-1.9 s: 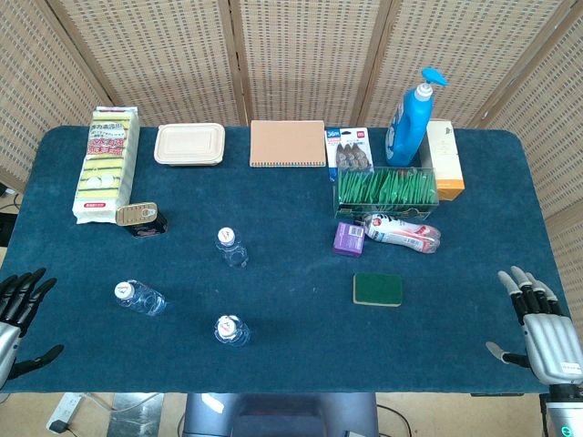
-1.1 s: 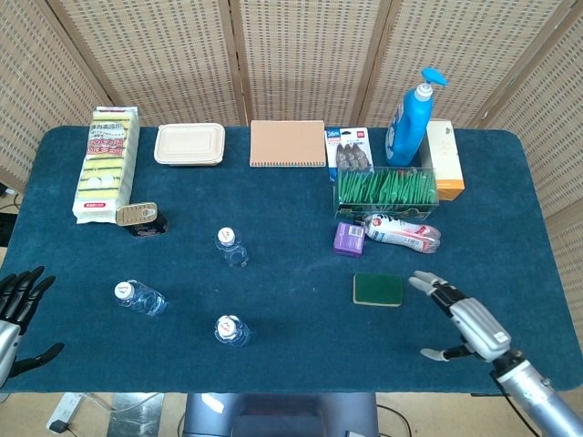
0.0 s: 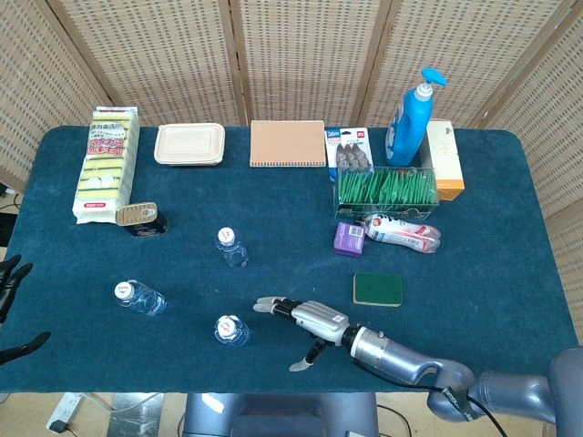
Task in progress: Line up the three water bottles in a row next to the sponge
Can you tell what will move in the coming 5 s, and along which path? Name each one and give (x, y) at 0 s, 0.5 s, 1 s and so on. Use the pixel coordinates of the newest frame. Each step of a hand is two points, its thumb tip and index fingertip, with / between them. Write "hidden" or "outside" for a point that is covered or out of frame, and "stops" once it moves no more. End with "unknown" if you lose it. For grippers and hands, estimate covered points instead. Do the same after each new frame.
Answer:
clear water bottle with white cap: (232, 331) (232, 331) (232, 331) (241, 336) (261, 312) (300, 272) (321, 268) (326, 279) (332, 283) stops
left robot hand: (49, 333)/(32, 265) (43, 331)/(23, 263) (40, 331)/(17, 262) (32, 332)/(6, 264) (35, 334)/(9, 265) (40, 337)/(17, 268) (40, 338)/(18, 269) (39, 339)/(17, 269) (39, 339)/(16, 269) (50, 326)/(26, 253) (105, 305)/(102, 227)
right robot hand: (291, 369)/(254, 308) (265, 361)/(234, 300) (242, 363)/(215, 300) (233, 362)/(222, 330) (244, 330)/(242, 313) (281, 284)/(283, 271) (303, 278)/(305, 265) (309, 293)/(304, 248) (333, 292)/(329, 226) (413, 335)/(410, 261) (446, 367)/(443, 290)

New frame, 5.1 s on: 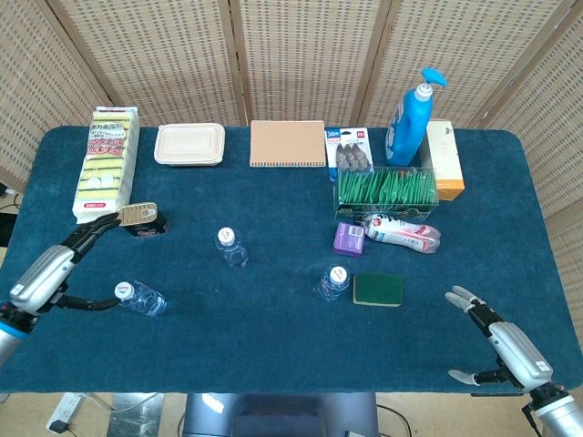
clear water bottle with white cap: (232, 249) (232, 249) (232, 249) (232, 249) (232, 244) (238, 252) (261, 270) (294, 284) (297, 281) (294, 283) (291, 285)
left robot hand: (118, 300)/(120, 221) (193, 278)/(200, 205) (221, 274)/(229, 210) (234, 266)/(240, 209) (232, 250)/(238, 228) (237, 260)/(244, 236) (260, 280)/(272, 256) (292, 296)/(304, 270) (297, 291)/(308, 265) (294, 294)/(306, 263) (288, 299)/(304, 243)
right robot hand: (450, 372)/(446, 295) (453, 373)/(450, 298) (455, 371)/(453, 295) (456, 366)/(455, 290) (458, 366)/(458, 290) (457, 366)/(458, 290) (460, 364)/(461, 288) (468, 357)/(474, 282) (483, 337)/(500, 266) stops

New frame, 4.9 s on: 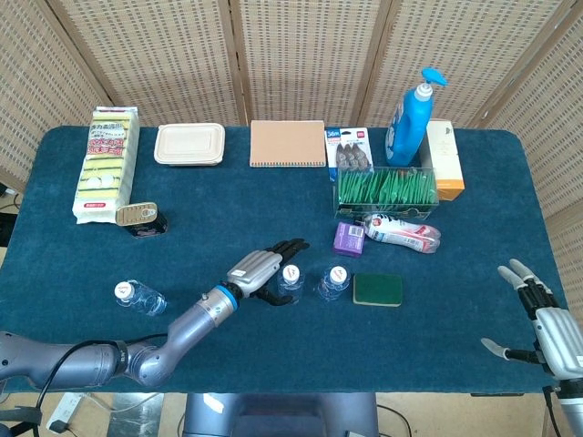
clear water bottle with white cap: (140, 299) (140, 299) (140, 299) (140, 299) (140, 299) (142, 297) (159, 292) (209, 291) (241, 290) stops
left robot hand: (292, 299)/(308, 245) (270, 300)/(290, 236) (175, 286)/(189, 207) (117, 310)/(121, 235) (113, 323)/(109, 256) (143, 313)/(142, 262) (162, 303)/(168, 279) (212, 304)/(220, 279) (244, 304)/(253, 278) (248, 306)/(258, 275) (246, 307)/(256, 261)
right robot hand: (482, 340)/(499, 268) (479, 344)/(494, 271) (469, 350)/(479, 278) (467, 353)/(475, 279) (467, 353)/(476, 279) (472, 352)/(483, 277) stops

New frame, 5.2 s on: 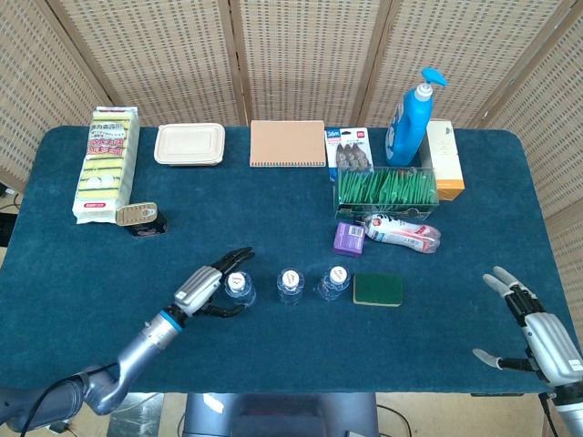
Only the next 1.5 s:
left robot hand: (243, 307)/(254, 253) (206, 308)/(211, 242) (114, 302)/(103, 231) (56, 332)/(36, 264)
right robot hand: (474, 351)/(484, 276) (470, 354)/(479, 279) (473, 353)/(481, 281) (491, 336)/(508, 270)

